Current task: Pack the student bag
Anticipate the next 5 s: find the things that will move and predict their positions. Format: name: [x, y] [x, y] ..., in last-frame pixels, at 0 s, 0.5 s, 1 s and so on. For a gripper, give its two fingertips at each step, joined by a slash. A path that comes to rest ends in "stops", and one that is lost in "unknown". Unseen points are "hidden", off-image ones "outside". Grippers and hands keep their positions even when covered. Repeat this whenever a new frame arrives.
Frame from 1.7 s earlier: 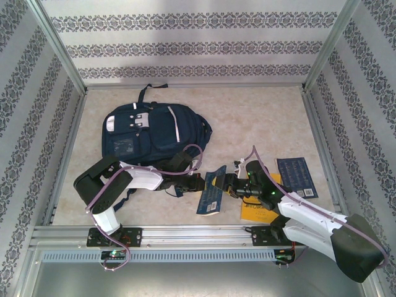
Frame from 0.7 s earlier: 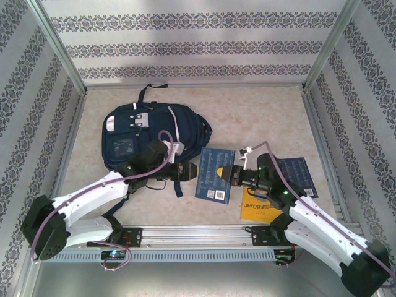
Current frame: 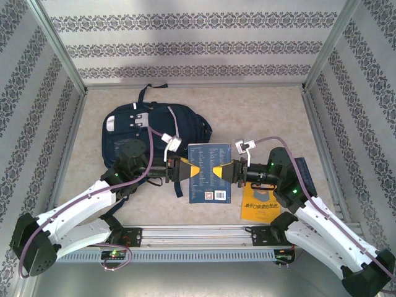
navy backpack: [155, 140] [155, 140] [155, 140] [155, 140] [155, 140] [155, 140] [155, 140] [155, 140] [155, 140] [161, 141] [172, 143]
blue book: [210, 173] [202, 162] [192, 144] [189, 139] [190, 139] [198, 139] [213, 147] [228, 160] [233, 165] [239, 164] [249, 158]
robot's left gripper: [199, 168]/[199, 170] [194, 165]/[194, 165] [178, 144]/[178, 143] [178, 142]/[178, 142] [178, 143]/[178, 143] [179, 144]/[179, 143] [167, 154]/[178, 151] [166, 127]/[176, 122] [173, 122]/[181, 118] [181, 121]/[182, 121] [198, 125]/[198, 125]
robot's right gripper: [214, 170]/[214, 169] [217, 168]/[223, 162] [223, 161]/[227, 160] [205, 152]/[208, 152] [196, 152]/[198, 152] [201, 148]/[202, 148] [225, 160]/[226, 161] [235, 169]/[236, 169] [239, 173]/[240, 173] [240, 175]/[241, 175] [250, 168]/[252, 168]

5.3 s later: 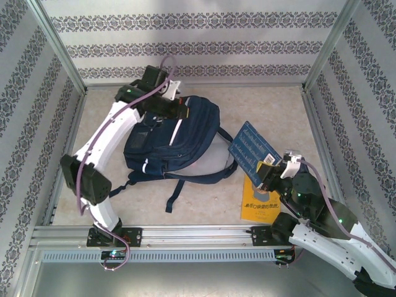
navy backpack: [178, 143] [183, 150] [186, 153] [187, 153] [179, 148] [169, 142] [160, 140] stops
blue book: [255, 155] [223, 159] [201, 153] hidden hidden hidden hidden hidden hidden hidden hidden
yellow book: [261, 197] [261, 197] [261, 197] [261, 197] [261, 197] [261, 197] [261, 197] [261, 197] [238, 196] [237, 196] [232, 196]
pink case: hidden [191, 170] [193, 171] [196, 170] [191, 164] [185, 156] hidden hidden hidden hidden hidden
robot's left gripper: [188, 115]/[188, 115] [186, 117]/[186, 117] [187, 118]/[187, 118] [189, 118]/[189, 118] [182, 111]/[182, 111] [172, 109]/[173, 109] [162, 113]/[168, 112] [183, 136]/[194, 137] [208, 180]/[218, 180] [213, 188]/[222, 187] [213, 188]/[222, 187]
robot's right gripper: [259, 163]/[261, 163] [232, 166]/[234, 166] [211, 157]/[212, 158] [192, 143]/[193, 144] [180, 130]/[192, 139] [197, 136]/[212, 141] [241, 161]/[260, 169] [261, 183]/[279, 197] [242, 182]/[256, 195] [240, 189]/[253, 195] [240, 193]/[247, 196]

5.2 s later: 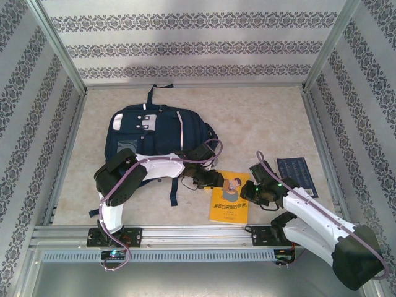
yellow book: [230, 197] [230, 197] [227, 191] [224, 179] [220, 170] [220, 164] [218, 160] [216, 155] [211, 142] [206, 127] [208, 126]
robot's left gripper: [213, 188]/[222, 187] [213, 188]/[222, 188] [208, 183]/[218, 184] [193, 175]/[206, 174] [206, 169]/[215, 166] [208, 164]/[213, 161] [207, 160]/[214, 157] [211, 157]/[212, 157] [204, 140]/[205, 139] [199, 128]/[200, 126] [199, 128]/[200, 126]
robot's right gripper: [242, 194]/[247, 196] [241, 193]/[244, 195] [238, 185]/[239, 186] [237, 172]/[237, 173] [232, 164]/[233, 165] [234, 160]/[234, 160] [233, 157]/[233, 157] [233, 156]/[233, 157] [231, 154]/[236, 163] [230, 146]/[231, 154] [219, 136]/[220, 141]

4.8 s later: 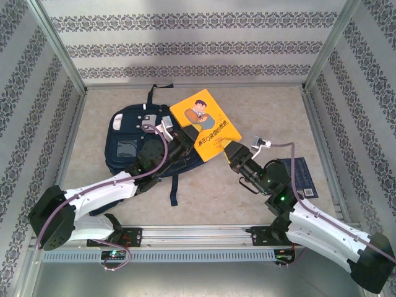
navy backpack: [158, 142] [158, 142] [158, 142] [158, 142] [158, 142] [160, 142] [175, 149] [189, 158] [192, 163] [192, 163] [189, 156]
yellow book: [205, 126] [211, 126] [230, 137] [242, 151] [241, 158] [246, 159] [244, 161] [232, 163] [223, 164] hidden hidden
pink case: hidden hidden hidden hidden hidden hidden [196, 168] [196, 175] [197, 182] [198, 181] [199, 174]
robot's left gripper: [200, 128]/[200, 127] [199, 127]/[200, 126] [186, 121]/[198, 116] [180, 128]/[191, 124] [187, 132]/[193, 130] [187, 131]/[187, 131] [193, 129]/[193, 130] [189, 127]/[189, 127] [191, 128]/[192, 128] [195, 128]/[195, 128] [189, 121]/[189, 121]
robot's right gripper: [222, 141]/[223, 147] [217, 136]/[217, 137] [245, 146]/[246, 148] [246, 160]/[248, 162] [249, 165]/[251, 167] [252, 165]/[254, 167] [255, 165]/[257, 166] [240, 166]/[242, 167] [224, 167]/[225, 169] [201, 154]/[203, 155] [180, 141]/[193, 148]

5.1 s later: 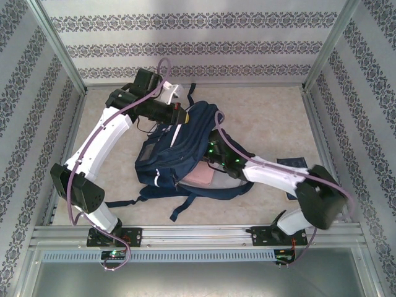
navy backpack: [188, 154] [174, 145] [167, 144] [160, 143] [157, 142] stops
dark navy book: [297, 178] [297, 178] [296, 177] [295, 177] [279, 174] [258, 170] [258, 170] [254, 171] [248, 172] [243, 173] [239, 173]
pink case: [199, 173] [191, 161] hidden hidden hidden hidden hidden hidden hidden hidden hidden
robot's left gripper: [187, 120]/[187, 120] [175, 116]/[175, 116] [169, 120]/[170, 120] [172, 125]/[184, 123] [179, 124]/[190, 122] [199, 138]/[211, 138] [213, 164]/[225, 163] [215, 164]/[228, 164] [219, 161]/[232, 161] [220, 164]/[232, 164] [222, 165]/[232, 164]
robot's right gripper: [182, 139]/[197, 147] [214, 146]/[229, 151] [268, 150]/[285, 165] [280, 154]/[296, 170] [256, 147]/[267, 163] [254, 141]/[269, 157] [261, 151]/[277, 165] [248, 162]/[264, 174] [249, 165]/[265, 178] [249, 166]/[264, 177] [239, 165]/[252, 175]

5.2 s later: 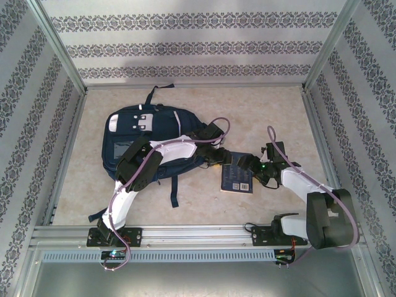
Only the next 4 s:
dark navy book: [238, 173] [244, 183] [251, 185] [258, 188] [254, 185] [250, 181] [248, 180] stops
robot's left gripper: [222, 165]/[230, 164] [222, 165]/[228, 164] [223, 165]/[231, 164] [224, 170]/[234, 170] [222, 169]/[232, 169] [230, 169]/[239, 169] [234, 173]/[242, 172] [240, 172]/[246, 171] [240, 170]/[241, 170]
robot's right gripper: [239, 165]/[251, 175] [236, 158]/[244, 168] [250, 162]/[263, 175] [249, 163]/[263, 177] [252, 154]/[265, 166] [256, 176]/[264, 186] [255, 176]/[263, 186] [255, 177]/[263, 186] [252, 170]/[264, 184]

